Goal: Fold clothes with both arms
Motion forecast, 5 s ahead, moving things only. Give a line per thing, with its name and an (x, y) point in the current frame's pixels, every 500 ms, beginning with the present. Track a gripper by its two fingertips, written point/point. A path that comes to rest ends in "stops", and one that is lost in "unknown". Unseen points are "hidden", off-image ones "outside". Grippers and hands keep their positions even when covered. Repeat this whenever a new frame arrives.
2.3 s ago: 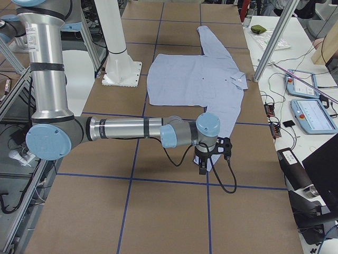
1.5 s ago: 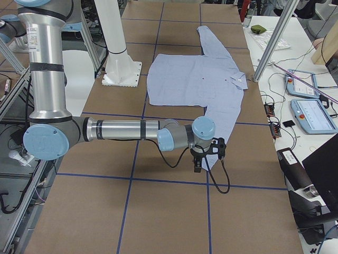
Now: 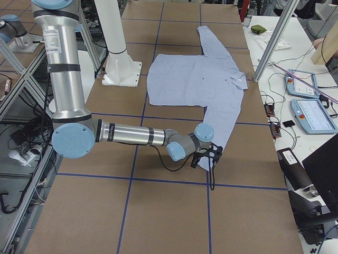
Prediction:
light blue shirt: (201, 87) (201, 87) (201, 87) (201, 87) (201, 87) (200, 87) (200, 85) (199, 83) (198, 81) stops
robot's right gripper: (200, 152)/(195, 165) (199, 151)/(194, 164) (200, 152)/(194, 164) (200, 153)/(195, 163) (197, 159)/(197, 160) (202, 155)/(202, 156) (215, 132)/(215, 132) (221, 91)/(221, 91) (214, 64)/(214, 65) (212, 60)/(212, 60) (211, 53)/(208, 59)

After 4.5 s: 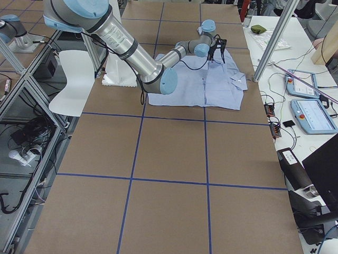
robot's left gripper: outside/(190, 2) outside/(190, 3) (194, 4)/(192, 7) (196, 14)/(195, 17) (200, 21)/(200, 24) (200, 25)/(200, 28) (200, 28)/(200, 30) (200, 29)/(200, 29) (206, 28)/(207, 28) (210, 38)/(210, 38) (205, 57)/(205, 57)
robot's right gripper: (212, 60)/(212, 60) (211, 53)/(208, 59) (210, 52)/(206, 62) (212, 65)/(207, 75) (215, 73)/(209, 84) (215, 76)/(209, 88) (215, 75)/(209, 87) (215, 74)/(209, 86) (215, 75)/(209, 88) (217, 80)/(211, 93) (217, 86)/(210, 99)

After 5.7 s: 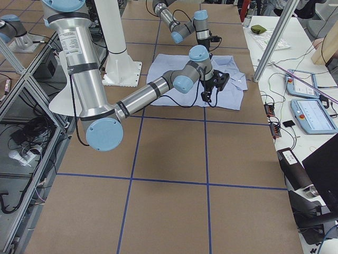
robot's left gripper: (207, 69)/(207, 69) (205, 72)/(206, 73) (202, 70)/(207, 70) (194, 58)/(198, 58) (190, 48)/(193, 48) (190, 46)/(192, 46) (190, 46)/(193, 46) (190, 46)/(193, 46) (190, 46)/(193, 46) (190, 46)/(193, 46) (183, 48)/(186, 49)
robot's right gripper: (218, 89)/(210, 102) (217, 89)/(210, 102) (212, 88)/(205, 101) (192, 83)/(184, 95) (170, 90)/(161, 99) (160, 94)/(151, 102) (156, 98)/(148, 105) (154, 99)/(146, 106) (152, 101)/(145, 107) (149, 103)/(149, 104) (150, 99)/(150, 99)

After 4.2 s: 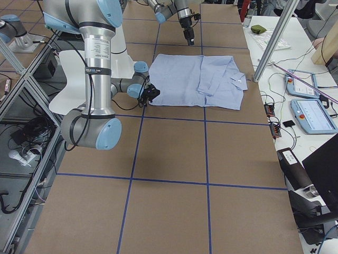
robot's left gripper: (190, 46)/(193, 46) (190, 46)/(193, 46) (173, 49)/(175, 51) (158, 50)/(161, 53) (157, 51)/(159, 54) (157, 52)/(159, 55) (158, 53)/(159, 56) stops
robot's right gripper: (152, 101)/(145, 106) (149, 102)/(149, 102) (150, 98)/(150, 98) stops

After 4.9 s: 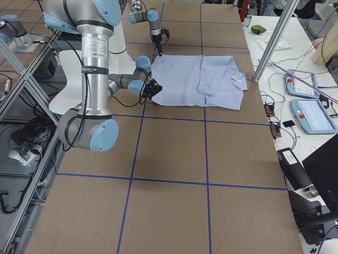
light blue shirt: (196, 81) (196, 81) (196, 80) (194, 79) (192, 78) (193, 77) (199, 76) (205, 76) (208, 78) (210, 79) (211, 79)
robot's left gripper: (160, 54)/(161, 57) (160, 55)/(160, 55) (160, 52)/(160, 52) (158, 48)/(158, 48) (155, 47)/(155, 47) (159, 42)/(159, 42) (177, 34)/(178, 34) (188, 28)/(188, 28) (195, 28)/(195, 28) (207, 35)/(207, 35) (216, 43)/(216, 43)
robot's right gripper: (150, 99)/(150, 99) (150, 99)/(150, 99) (150, 98)/(150, 99) (148, 97)/(148, 97) (145, 94)/(145, 94) (153, 89)/(153, 89) (167, 79)/(167, 79) (179, 75)/(179, 75) (194, 76)/(194, 76) (207, 80)/(207, 80) (218, 87)/(218, 87)

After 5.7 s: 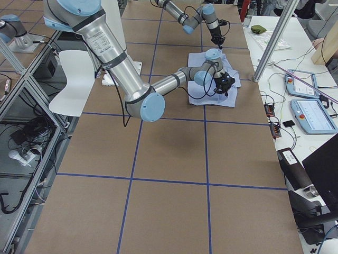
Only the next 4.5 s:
light blue shirt: (213, 80) (213, 80) (213, 80) (213, 80) (213, 80) (213, 80) (213, 80) (213, 80) (203, 81) (195, 83)
robot's left gripper: (221, 49)/(221, 49) (222, 51)/(223, 51) (223, 48)/(227, 48) (222, 45)/(226, 45) (221, 44)/(225, 44) (221, 44)/(225, 44) (220, 44)/(224, 44) (220, 44)/(224, 44) (220, 44)/(224, 44) (214, 42)/(218, 42)
robot's right gripper: (227, 96)/(227, 96) (228, 100)/(228, 100) (233, 95)/(227, 100) (222, 88)/(211, 96) (201, 93)/(191, 101) (198, 96)/(188, 103) (198, 98)/(188, 105) (195, 99)/(191, 102) (184, 93)/(184, 93) (151, 83)/(151, 83)

